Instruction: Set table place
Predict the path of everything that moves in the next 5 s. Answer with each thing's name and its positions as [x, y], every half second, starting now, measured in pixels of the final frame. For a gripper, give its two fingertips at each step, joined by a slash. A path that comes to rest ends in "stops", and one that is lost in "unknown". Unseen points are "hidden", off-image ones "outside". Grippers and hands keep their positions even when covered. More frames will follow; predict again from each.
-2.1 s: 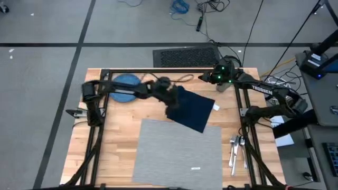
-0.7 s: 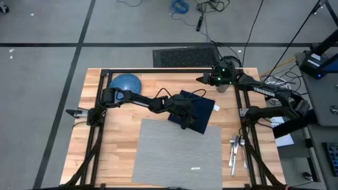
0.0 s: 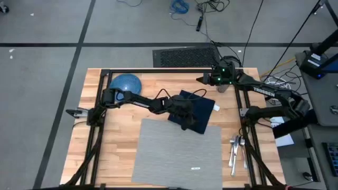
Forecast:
dark blue cloth napkin: [192, 111] [192, 111] [192, 111] [186, 108] [180, 104] [177, 102] stops
left gripper: [191, 122]/[188, 123] [182, 120]/[179, 121] [179, 117]/[176, 118] [176, 111]/[173, 112] [173, 105]/[170, 106] [170, 101]/[167, 102] stops
right gripper: [196, 79]/[196, 80] [205, 97]/[208, 99] [203, 116]/[205, 118] [202, 113]/[204, 115] [201, 111]/[203, 113] [200, 109]/[202, 111] stops

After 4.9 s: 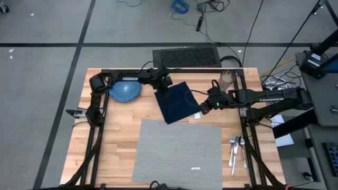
dark blue cloth napkin: [177, 102] [177, 102] [177, 102] [177, 103] [175, 105] [170, 109] [165, 113] stops
left gripper: [168, 99]/[166, 100] [168, 99]/[166, 99] [168, 98]/[166, 99] [168, 101]/[166, 102] [165, 103]/[163, 103] [163, 103]/[160, 104] [161, 104]/[158, 104] [158, 104]/[155, 104] [155, 105]/[152, 105] [155, 106]/[152, 106] [157, 107]/[154, 107]

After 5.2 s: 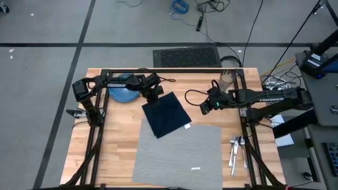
left gripper: [157, 107]/[155, 108] [164, 112]/[162, 113] [170, 115]/[167, 116] [175, 116]/[172, 117] [177, 117]/[174, 119] [178, 117]/[176, 119] [180, 119]/[177, 120] [174, 115]/[172, 116] [152, 105]/[149, 107] stops
right gripper: [200, 108]/[202, 110] [198, 105]/[199, 108] [195, 105]/[197, 107] [194, 105]/[195, 107] [194, 105]/[195, 107] [194, 105]/[195, 107] [194, 105]/[195, 107] [194, 105]/[195, 107] [195, 106]/[197, 108] [191, 102]/[192, 104] [186, 97]/[189, 99]

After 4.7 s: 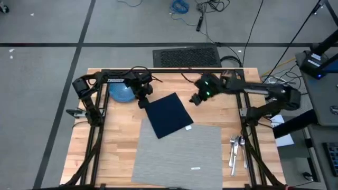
dark blue cloth napkin: [167, 115] [167, 115] [164, 115] [153, 117] [153, 117] [157, 120] [161, 123] [163, 125] stops
gray woven placemat: [179, 155] [179, 155] [176, 154] [166, 151] [165, 150] [166, 151] stops
left gripper: [149, 105]/[146, 107] [155, 112]/[152, 113] [160, 123]/[157, 124] [148, 124]/[146, 124] [154, 115]/[152, 116] [160, 113]/[157, 114] [165, 111]/[162, 112] [164, 108]/[160, 109] [154, 104]/[150, 106] stops
right gripper: [189, 100]/[191, 102] [188, 99]/[190, 101] [192, 105]/[195, 107] [193, 109]/[196, 112] [192, 108]/[195, 111] [190, 107]/[193, 110] [188, 106]/[191, 109] [185, 106]/[188, 110] [181, 107]/[184, 112] [180, 108]/[183, 113] [180, 110]/[182, 113]

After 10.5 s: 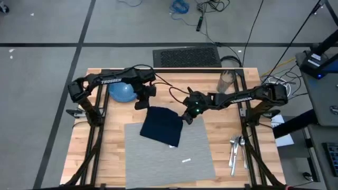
dark blue cloth napkin: [162, 126] [162, 129] [162, 132] [162, 132] [153, 132] stops
left gripper: [149, 107]/[148, 108] [148, 113]/[147, 114] [147, 119]/[145, 120] [145, 122]/[144, 123] [138, 128]/[137, 129] [138, 132]/[136, 133] [138, 135]/[136, 136] [141, 136]/[139, 136] [144, 136]/[141, 137] [149, 137]/[147, 137] [149, 139]/[146, 139]
right gripper: [180, 117]/[181, 118] [181, 122]/[182, 124] [181, 128]/[182, 130] [180, 136]/[182, 139] [180, 142]/[183, 146] [180, 144]/[183, 148] [180, 147]/[183, 151] [182, 151]/[185, 155] [184, 155]/[186, 158] [185, 156]/[187, 159] [189, 153]/[191, 156]

